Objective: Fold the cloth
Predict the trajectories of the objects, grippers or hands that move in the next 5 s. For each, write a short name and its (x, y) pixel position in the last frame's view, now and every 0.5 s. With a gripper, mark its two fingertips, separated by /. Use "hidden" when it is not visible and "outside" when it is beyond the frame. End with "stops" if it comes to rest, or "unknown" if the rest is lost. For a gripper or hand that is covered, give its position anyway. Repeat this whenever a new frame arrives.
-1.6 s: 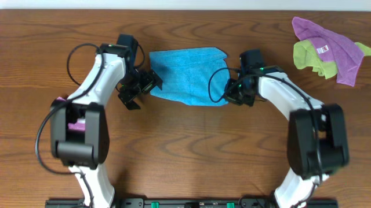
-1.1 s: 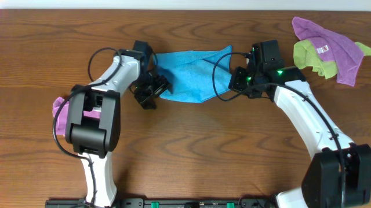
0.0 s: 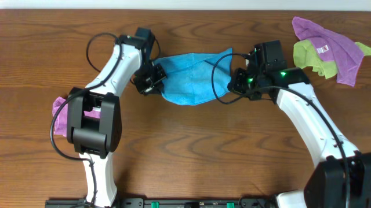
blue cloth: (194, 77) (197, 83) (200, 89) (202, 95) (204, 100) (207, 105) stops
left gripper: (164, 86)/(161, 91) (164, 92)/(161, 96) (165, 97)/(162, 101) (164, 102)/(159, 106) (164, 105)/(154, 109) (163, 109)/(150, 113) (175, 107)/(166, 112) (170, 110)/(159, 116) (153, 127)/(148, 132) (162, 125)/(155, 137) (171, 123)/(162, 142)
right gripper: (228, 86)/(230, 90) (232, 93)/(234, 97) (236, 101)/(237, 105) (238, 105)/(242, 110) (237, 108)/(246, 113) (237, 110)/(251, 116) (249, 113)/(261, 120) (267, 125)/(275, 132) (273, 136)/(276, 147) (266, 132)/(273, 143) (259, 127)/(271, 138)

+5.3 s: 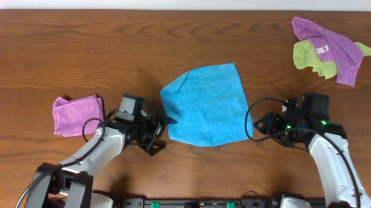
blue cloth: (207, 106) (207, 106) (207, 106) (207, 106) (207, 106) (207, 107) (208, 119) (210, 129) (208, 127) (206, 121) (205, 115)
left gripper: (177, 122)/(166, 144) (179, 123)/(169, 147) (182, 120)/(171, 144) (182, 120)/(173, 143) (182, 127)/(176, 139) (180, 131)/(176, 137) (179, 145)/(177, 149) (180, 154)/(177, 158) (180, 154)/(177, 157) (176, 143)/(172, 147) (172, 132)/(169, 136)
right gripper: (254, 124)/(269, 136) (251, 127)/(267, 137) (249, 127)/(264, 138) (246, 126)/(262, 140) (247, 131)/(260, 141) (249, 135)/(256, 141) (253, 145)/(257, 149) (254, 153)/(257, 156) (257, 142)/(259, 146) (251, 127)/(253, 131) (246, 114)/(248, 119)

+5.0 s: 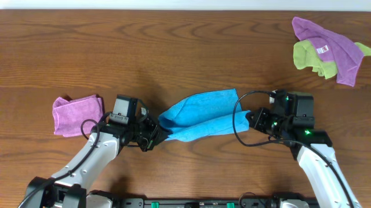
left gripper: (172, 132)/(169, 136) (171, 113)/(168, 116) (166, 111)/(163, 114) (165, 110)/(163, 114) (165, 109)/(162, 113) (164, 107)/(159, 118) (164, 103)/(152, 119) (163, 102)/(144, 116) (163, 102)/(141, 113) (166, 101)/(145, 109) (168, 101)/(154, 107)
right gripper: (246, 114)/(248, 119) (247, 112)/(249, 116) (240, 104)/(242, 109) (241, 105)/(242, 110) (242, 106)/(243, 111) (241, 105)/(242, 112) (241, 107)/(248, 117) (241, 108)/(253, 120) (238, 107)/(249, 119) (239, 108)/(246, 117) (238, 108)/(244, 116)

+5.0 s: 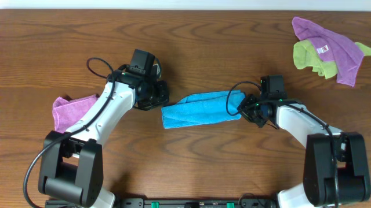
blue cloth: (203, 109) (203, 109) (203, 109) (202, 109) (198, 110) (195, 109) (193, 109) (189, 109) (186, 110) (179, 111) (174, 111)
left gripper: (168, 101)/(154, 107) (175, 105)/(165, 110) (180, 111)/(174, 116) (181, 111)/(175, 116) (181, 110)/(175, 116) (181, 108)/(175, 113) (181, 99)/(175, 104) (166, 85)/(160, 90) (153, 78)/(147, 84) (147, 80)/(142, 86) (137, 80)/(131, 87)
right gripper: (238, 108)/(244, 116) (238, 108)/(244, 116) (238, 108)/(244, 116) (237, 107)/(240, 112) (220, 107)/(223, 112) (213, 104)/(215, 109) (208, 103)/(210, 108) (199, 105)/(201, 110) (188, 108)/(190, 113) (175, 108)/(177, 113) (166, 108)/(167, 113)

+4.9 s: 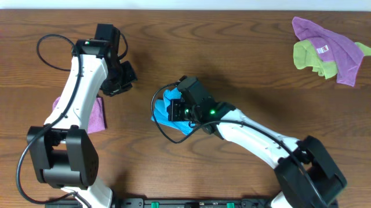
left gripper: (137, 80)/(131, 87) (136, 80)/(130, 87) (133, 81)/(127, 89) (130, 82)/(124, 91) (130, 89)/(127, 97) (132, 100)/(135, 107) (144, 104)/(148, 110) (149, 112)/(148, 118) (153, 121)/(148, 130) (159, 120)/(149, 135) (161, 114)/(146, 133)
right gripper: (168, 108)/(169, 113) (159, 109)/(160, 114) (155, 106)/(157, 112) (152, 102)/(154, 111) (174, 106)/(176, 117) (215, 114)/(214, 129) (248, 142)/(249, 161) (258, 158)/(261, 180) stops

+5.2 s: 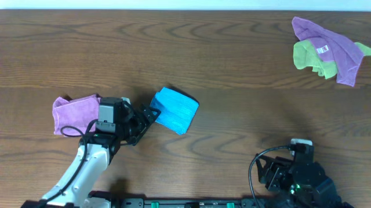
blue cloth: (173, 110) (173, 110) (174, 110) (175, 110) (177, 112) (178, 114) (150, 110) (119, 105) (95, 98) (85, 101) (82, 105)
left gripper: (160, 112)/(145, 131) (163, 108)/(150, 125) (165, 104)/(153, 122) (167, 100)/(156, 118) (166, 105)/(159, 116) (164, 109)/(162, 115) (138, 107)/(136, 112) (108, 103)/(107, 108) (86, 98)/(85, 103) (76, 100)/(74, 105) (72, 103)/(70, 108)

